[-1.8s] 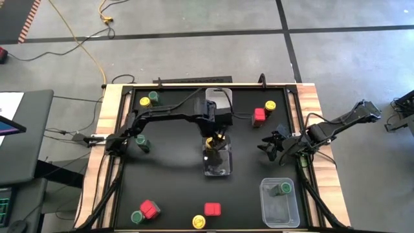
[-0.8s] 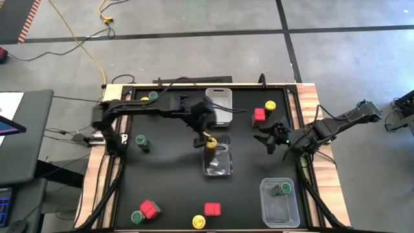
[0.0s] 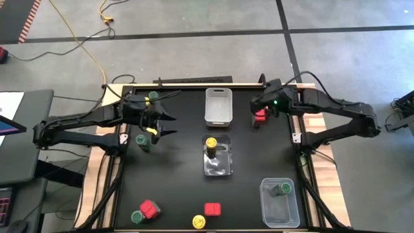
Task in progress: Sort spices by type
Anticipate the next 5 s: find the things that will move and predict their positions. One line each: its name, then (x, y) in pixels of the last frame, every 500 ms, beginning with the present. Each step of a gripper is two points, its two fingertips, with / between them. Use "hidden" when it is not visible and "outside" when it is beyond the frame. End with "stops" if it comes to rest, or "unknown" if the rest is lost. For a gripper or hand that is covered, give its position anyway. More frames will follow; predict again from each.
red-lidded spice container: (258, 118) (258, 118) (258, 118) (258, 118) (258, 118) (258, 118) (258, 118) (258, 118) (256, 117) (250, 107) (240, 86)
robot's right gripper: (252, 98)/(262, 95) (252, 91)/(263, 88) (255, 92)/(270, 90) (260, 110)/(274, 111) (256, 117)/(270, 118) (254, 117)/(268, 118) (253, 114)/(266, 115) (254, 114)/(264, 115) (252, 116)/(261, 116) (248, 101)/(257, 100) (241, 77)/(248, 72)

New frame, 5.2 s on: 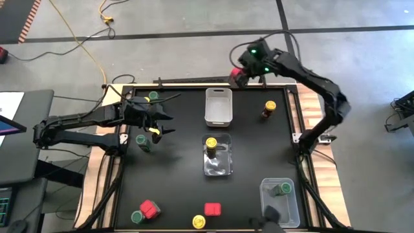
red-lidded spice container: (236, 78) (226, 89) (221, 96) stops
robot's right gripper: (232, 79)/(238, 73) (223, 93)/(224, 85) (220, 99)/(219, 91) stops

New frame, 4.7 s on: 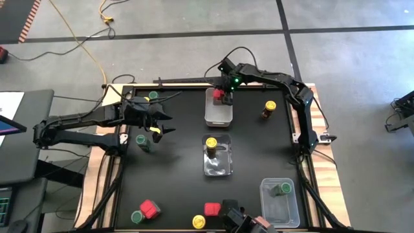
robot's left gripper: (173, 119)/(175, 129) (173, 119)/(175, 129) (173, 119)/(175, 129) (173, 119)/(175, 129) (173, 119)/(175, 129) (173, 119)/(175, 129) (173, 117)/(175, 128) (173, 117)/(175, 127) (170, 112)/(175, 121) (170, 105)/(175, 114) (169, 110)/(178, 120)
robot's right gripper: (217, 100)/(218, 92) (217, 100)/(218, 91) (217, 99)/(217, 90) (219, 94)/(221, 85) (226, 96)/(231, 90) (236, 108)/(244, 101) (254, 128)/(264, 124) (253, 135)/(263, 131) (251, 137)/(261, 131) stops

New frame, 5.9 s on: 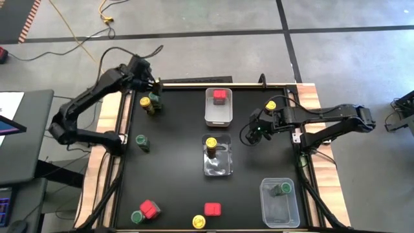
yellow-capped spice bottle: (148, 106) (148, 106) (148, 106) (148, 106) (148, 106) (148, 107) (148, 107) (148, 107) (168, 121) (198, 131) (219, 144)
robot's left gripper: (148, 83)/(160, 88) (141, 93)/(153, 99) (141, 98)/(152, 105) (141, 101)/(152, 107) (142, 100)/(153, 107) (143, 102)/(151, 107) (144, 102)/(151, 107) (145, 103)/(152, 108) (165, 114)/(171, 121) (198, 118)/(204, 127) (222, 132)/(225, 142)
robot's right gripper: (249, 133)/(258, 125) (249, 131)/(258, 124) (249, 131)/(258, 124) (248, 131)/(257, 124) (248, 131)/(257, 124) (248, 131)/(257, 124) (248, 131)/(257, 124) (249, 131)/(258, 125) (263, 140)/(272, 131) (268, 143)/(275, 133) (266, 156)/(272, 147)

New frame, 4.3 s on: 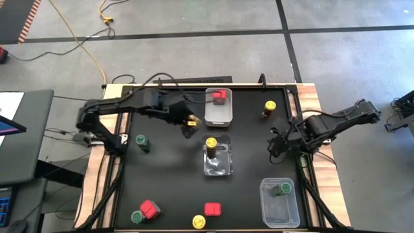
yellow-capped spice bottle: (189, 126) (217, 141) (220, 147) (218, 155) (216, 161) (214, 163) stops
robot's left gripper: (186, 116)/(192, 125) (218, 127)/(221, 137) (221, 133)/(224, 143) (216, 145)/(218, 155) (210, 150)/(213, 161) (207, 153)/(210, 164) (209, 154)/(211, 164) stops
robot's right gripper: (268, 140)/(275, 131) (266, 153)/(272, 144) (266, 157)/(272, 147) stops

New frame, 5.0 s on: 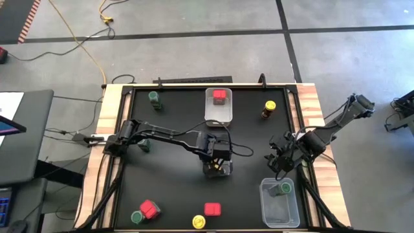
robot's left gripper: (210, 154)/(213, 166) (209, 154)/(212, 166) (208, 153)/(212, 165) (208, 153)/(212, 165) (208, 153)/(212, 165) (207, 150)/(211, 162) (207, 148)/(211, 160) (204, 146)/(208, 158) (201, 136)/(203, 150) (176, 120)/(180, 131) (164, 111)/(168, 122)
robot's right gripper: (265, 157)/(271, 148) (265, 157)/(271, 148) (265, 157)/(271, 148) (265, 157)/(271, 148) (265, 157)/(271, 148) (265, 158)/(271, 148) (265, 158)/(271, 148) (264, 158)/(270, 149) (261, 155)/(268, 146) (258, 148)/(266, 142) (257, 141)/(266, 137)

